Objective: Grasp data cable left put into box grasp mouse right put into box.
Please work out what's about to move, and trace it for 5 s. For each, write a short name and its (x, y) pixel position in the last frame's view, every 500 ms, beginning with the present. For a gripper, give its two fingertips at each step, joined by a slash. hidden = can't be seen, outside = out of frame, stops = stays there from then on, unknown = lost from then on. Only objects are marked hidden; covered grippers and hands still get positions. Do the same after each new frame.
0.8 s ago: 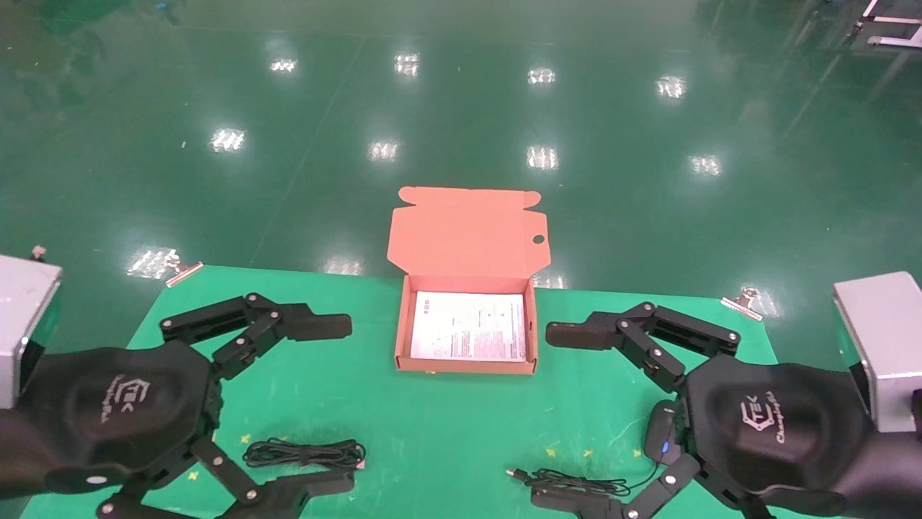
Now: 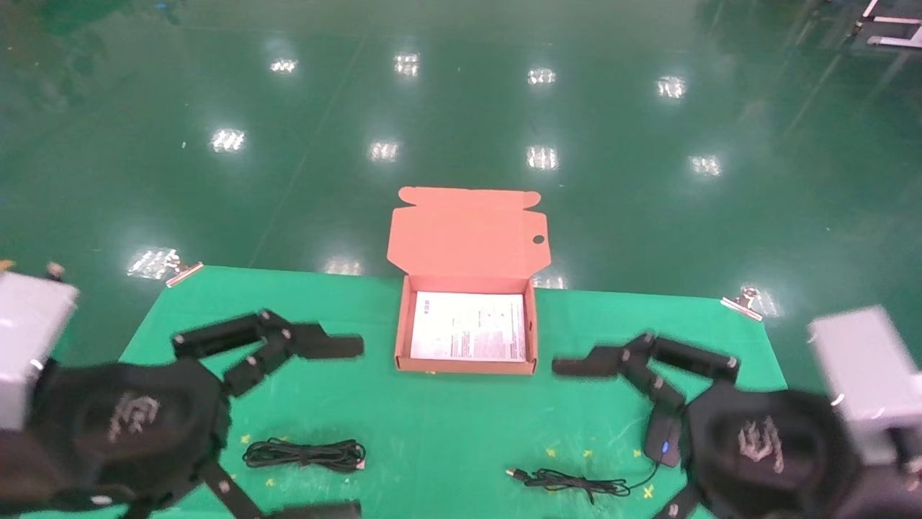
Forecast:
coiled black data cable: (304, 454) (304, 454) (304, 454) (304, 454) (304, 454) (304, 453) (304, 451) (304, 450) (304, 448) (312, 394) (346, 260)
black wired mouse: (645, 445) (645, 445) (645, 445) (645, 445) (645, 445) (645, 445) (645, 445) (645, 445) (644, 446) (654, 393) (544, 238)
robot's left gripper: outside/(365, 406) outside/(369, 465) outside/(327, 468) (296, 513)/(304, 450) (302, 495)/(301, 439) (305, 477)/(300, 425) (307, 474)/(302, 427) (309, 467)/(306, 437) (309, 458)/(308, 447) (317, 407)/(316, 400) (347, 264)/(346, 257)
robot's right gripper: outside/(562, 418) outside/(590, 482) outside/(630, 483) outside/(626, 470) outside/(609, 464) (611, 514)/(596, 454) (610, 511)/(596, 457) (607, 503)/(598, 468) (603, 491)/(600, 479) (616, 403)/(615, 399) (545, 214)/(545, 211)

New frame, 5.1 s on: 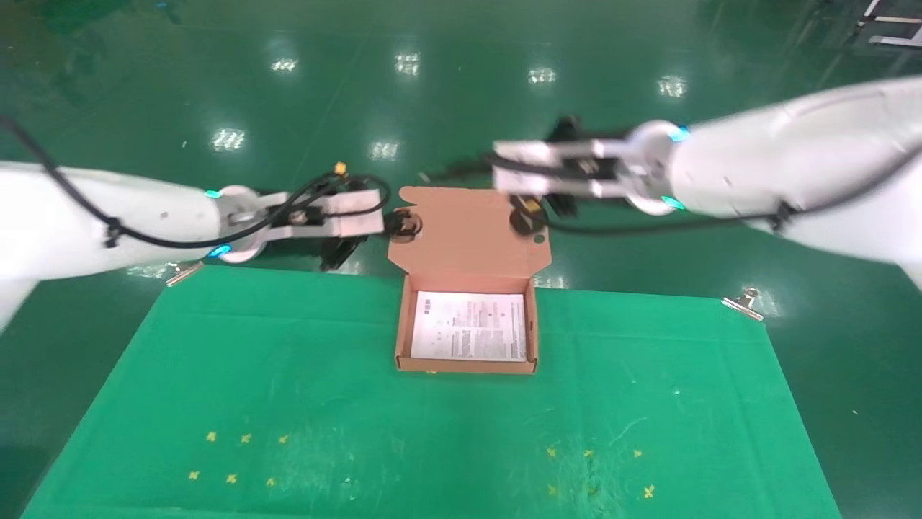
coiled black data cable: (354, 229) (349, 200) (312, 199) (285, 207) (280, 207) (279, 208) (284, 209) (367, 261) (426, 292) (464, 311) (468, 321)
black wired mouse: (516, 203) (479, 163) (458, 195) (442, 254) (422, 299) (439, 324) (457, 333) (467, 333) (467, 335) (467, 336) (458, 334)
robot's left gripper: (353, 241)/(352, 234) (354, 195)/(353, 188) (299, 211)/(298, 204) (280, 213)/(279, 206) (280, 214)/(279, 207) (280, 214)/(279, 207) (303, 230)/(302, 223) (393, 271)/(393, 264) (448, 304)/(448, 297) (468, 310)/(468, 303) (462, 301)/(461, 291)
robot's right gripper: (522, 185)/(522, 181) (461, 109)/(461, 105) (451, 164)/(451, 160) (439, 220)/(439, 217) (421, 267)/(421, 264) (450, 304)/(450, 301) (470, 312)/(472, 303) (554, 290)/(559, 263) (639, 301)/(647, 250) (667, 309)/(677, 250) (669, 301)/(678, 241)

